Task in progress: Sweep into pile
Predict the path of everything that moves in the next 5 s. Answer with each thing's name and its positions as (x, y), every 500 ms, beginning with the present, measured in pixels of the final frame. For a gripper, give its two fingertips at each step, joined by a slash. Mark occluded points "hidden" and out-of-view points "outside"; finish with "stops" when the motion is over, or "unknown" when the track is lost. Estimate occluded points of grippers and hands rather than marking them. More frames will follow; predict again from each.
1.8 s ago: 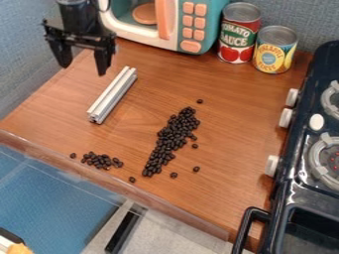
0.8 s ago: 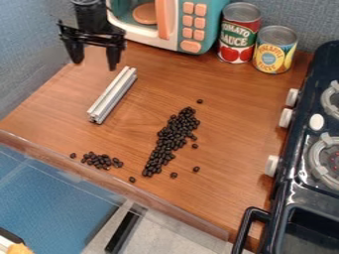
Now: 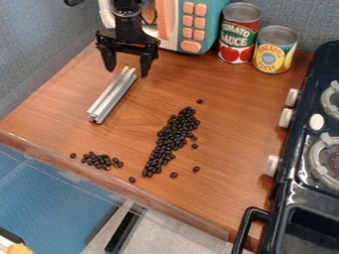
silver aluminum bar: (112, 95) (113, 96) (113, 97) (101, 100) (89, 104) (79, 111) (69, 117) (65, 121) (66, 123) (67, 123) (71, 125)
black robot gripper: (110, 71)/(144, 77) (113, 75)/(137, 80) (115, 79)/(131, 83) (107, 82)/(123, 89) (100, 85)/(114, 94) (90, 91)/(105, 99) (81, 96)/(96, 105) (77, 99)/(93, 108) (76, 101)/(93, 109) (77, 102)/(94, 110) (79, 103)/(97, 111)

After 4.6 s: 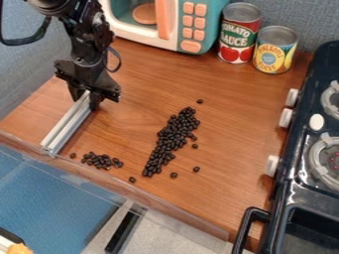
silver aluminum bar: (67, 124) (72, 125) (83, 129) (91, 131) (99, 134) (109, 136) (121, 138) (135, 136) (158, 139) (136, 109) (121, 106)
small cluster of black beans: (100, 161) (100, 161) (101, 161) (104, 162) (108, 163) (116, 164) (128, 166) (139, 167) (149, 170) stops
large pile of black beans: (172, 140) (172, 140) (172, 140) (172, 140) (172, 140) (172, 140) (172, 140) (174, 140) (181, 140) stops
black robot gripper: (77, 102)/(94, 110) (79, 104)/(97, 111) (88, 107)/(106, 114) (94, 109)/(112, 116) (100, 111)/(119, 118) (109, 114)/(127, 120) (118, 116)/(137, 121) (129, 117)/(149, 121) (154, 120)/(174, 124) (133, 90)/(153, 93) (122, 87)/(141, 91)

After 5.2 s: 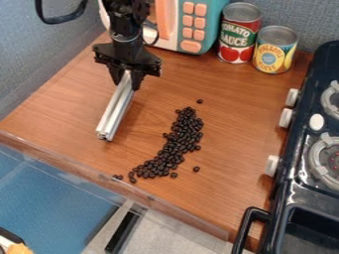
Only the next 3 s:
black robot gripper: (118, 86)/(136, 90) (112, 84)/(135, 92) (107, 85)/(134, 96) (103, 92)/(131, 103) (99, 99)/(129, 111) stops

